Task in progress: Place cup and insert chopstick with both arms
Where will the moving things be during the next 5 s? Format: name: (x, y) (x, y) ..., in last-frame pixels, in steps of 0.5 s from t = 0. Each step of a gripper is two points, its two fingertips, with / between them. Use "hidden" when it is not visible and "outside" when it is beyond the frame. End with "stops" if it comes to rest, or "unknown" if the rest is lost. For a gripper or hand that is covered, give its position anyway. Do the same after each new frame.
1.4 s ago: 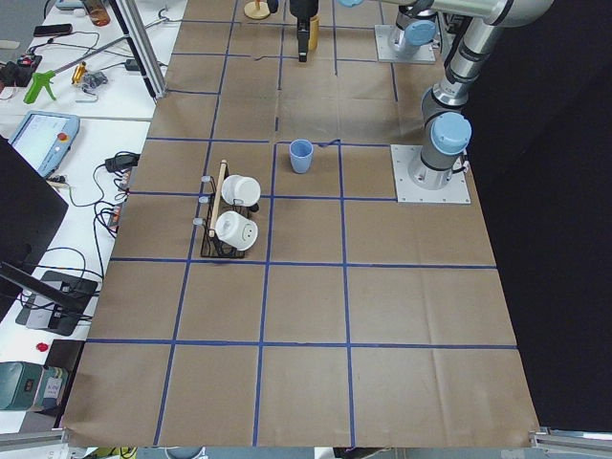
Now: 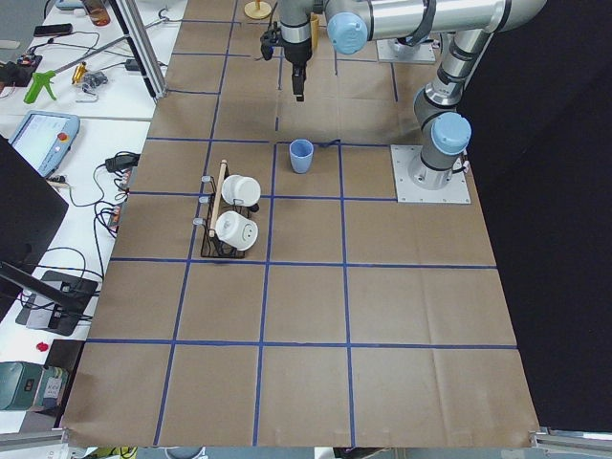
light blue cup: (301, 157) (301, 157) (301, 157) (295, 144) (289, 128) (283, 109) (280, 88) stops
pink chopstick: hidden hidden (304, 22) hidden hidden hidden hidden hidden hidden (284, 1) (273, 19)
left gripper: outside outside (293, 3)/(293, 1) outside outside outside outside outside outside outside (243, 11)/(244, 8)
right gripper: (300, 101)/(298, 96) (300, 127)/(299, 119) (300, 152)/(299, 143) (295, 140)/(294, 132) (288, 121)/(288, 115) (283, 99)/(283, 95) (280, 77)/(280, 73) (280, 71)/(280, 66) (279, 65)/(280, 58) (285, 55)/(285, 49) (292, 53)/(292, 48)

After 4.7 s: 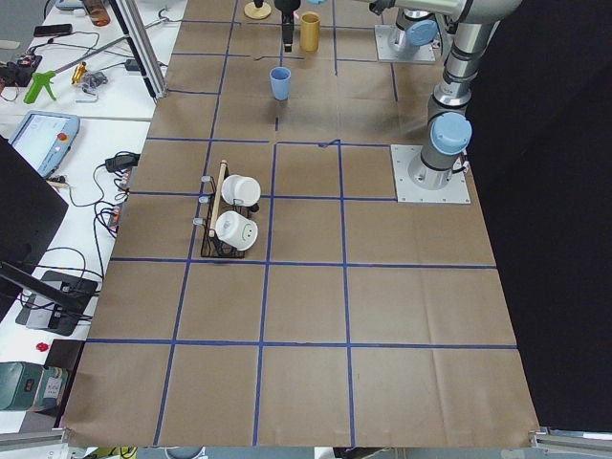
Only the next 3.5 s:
pink chopstick: (284, 1) (266, 28) (267, 44) (269, 58) (271, 68) stops
left gripper: outside (243, 11)/(244, 8) (245, 25)/(246, 22) (247, 40)/(248, 37) (248, 50)/(250, 44) (246, 52)/(251, 42) outside outside
right gripper: (288, 52)/(288, 46) (294, 53)/(294, 49) (295, 56)/(295, 52) (296, 59)/(296, 55) stops

